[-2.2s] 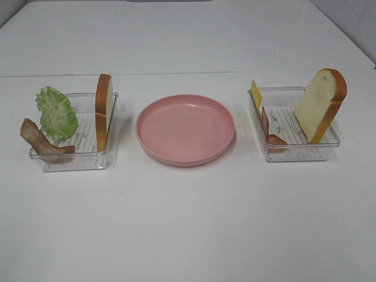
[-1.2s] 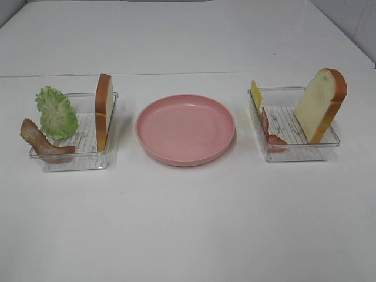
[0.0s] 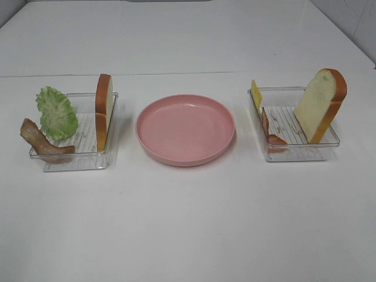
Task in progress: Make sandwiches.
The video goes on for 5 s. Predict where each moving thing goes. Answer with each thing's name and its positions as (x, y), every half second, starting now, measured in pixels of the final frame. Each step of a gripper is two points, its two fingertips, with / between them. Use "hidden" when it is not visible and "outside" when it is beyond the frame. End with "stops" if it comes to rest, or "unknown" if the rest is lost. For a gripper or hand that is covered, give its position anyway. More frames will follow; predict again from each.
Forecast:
white bread slice: (104, 112) (104, 112) (104, 112) (104, 112) (104, 112) (104, 112) (99, 104) (114, 63) (162, 81) (188, 100) (198, 110)
left gripper: outside outside outside (27, 73)/(82, 71) (67, 84)/(116, 85) (79, 102)/(117, 103) (88, 92)/(104, 94) (97, 48)/(112, 50) (142, 68)/(156, 68) (167, 91)/(181, 89) (177, 102)/(191, 99)

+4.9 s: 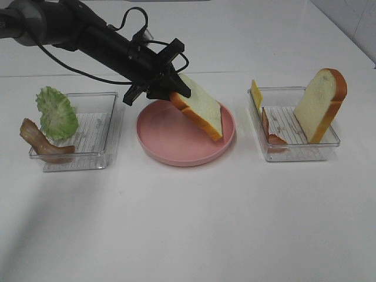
white bread slice: (197, 106) (199, 114) (197, 117) (190, 123) (185, 126) (184, 129) stops
green lettuce leaf: (57, 113) (57, 113) (57, 113) (57, 113) (57, 113) (57, 113) (57, 113) (57, 113) (58, 114) (59, 115) (65, 95)
left gripper: (176, 99)/(190, 96) (178, 106)/(192, 104) (173, 114)/(195, 106) (161, 122)/(198, 105) (146, 99)/(183, 86) (87, 74)/(133, 71) (40, 68)/(88, 66) (18, 80)/(63, 78) (28, 100)/(59, 99) (42, 110)/(52, 109) (52, 91)/(58, 90)

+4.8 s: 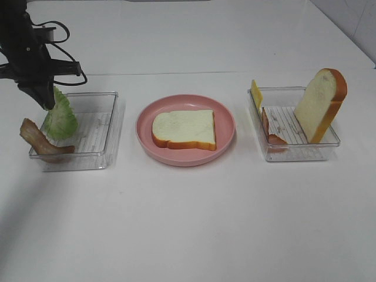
green lettuce leaf: (60, 114) (78, 70) (176, 63) (184, 90) (192, 117) (190, 125) stops
left gripper: (46, 109)/(52, 109) (67, 67)/(73, 65) (167, 61)/(172, 58) (171, 88)/(177, 85) (175, 115)/(182, 112) (154, 104)/(181, 103) (90, 69)/(125, 65) outside outside outside (0, 132)/(29, 126)

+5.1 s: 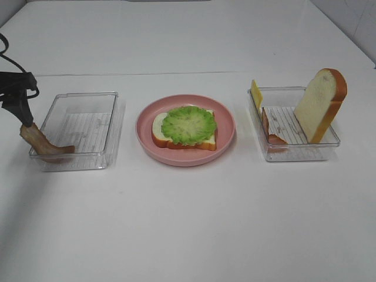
brown bacon strip: (43, 143) (43, 143) (44, 144) (45, 145) (52, 131) (81, 96) (158, 71) (207, 78) (203, 97) (198, 116) (187, 119)
left gripper: (0, 132)/(29, 126) (11, 137)/(37, 130) (22, 140)/(44, 134) (33, 136)/(41, 134) (43, 121)/(48, 119) (77, 84)/(83, 81) (153, 59)/(159, 55) (203, 65)/(208, 61) (194, 87)/(200, 83) (185, 108)/(191, 104) (171, 111)/(180, 108)

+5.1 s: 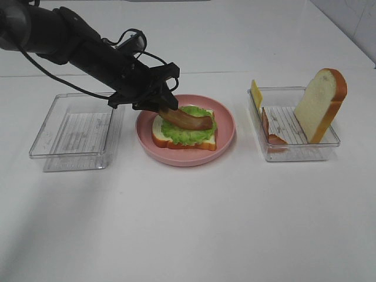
left gripper: (167, 112)/(177, 109) (126, 89)/(163, 76) (57, 62)/(84, 50) (0, 41)/(16, 30) outside outside outside outside outside outside outside

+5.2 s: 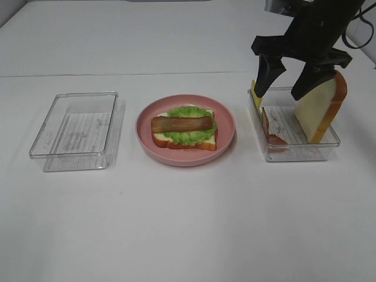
pinkish bacon strip: (271, 133) (271, 133) (272, 133) (268, 108) (236, 74) (176, 77) (160, 91) (169, 105) (175, 113) (180, 119) (185, 125)
right gripper: (258, 97)/(295, 99) (256, 116)/(281, 118) (261, 121)/(272, 121) (266, 95)/(271, 95) (239, 57)/(245, 58) (178, 57)/(183, 58) (163, 73)/(168, 74) (175, 92)/(179, 93) (188, 94)/(200, 95) (202, 89)/(226, 89) (216, 83)/(252, 82)

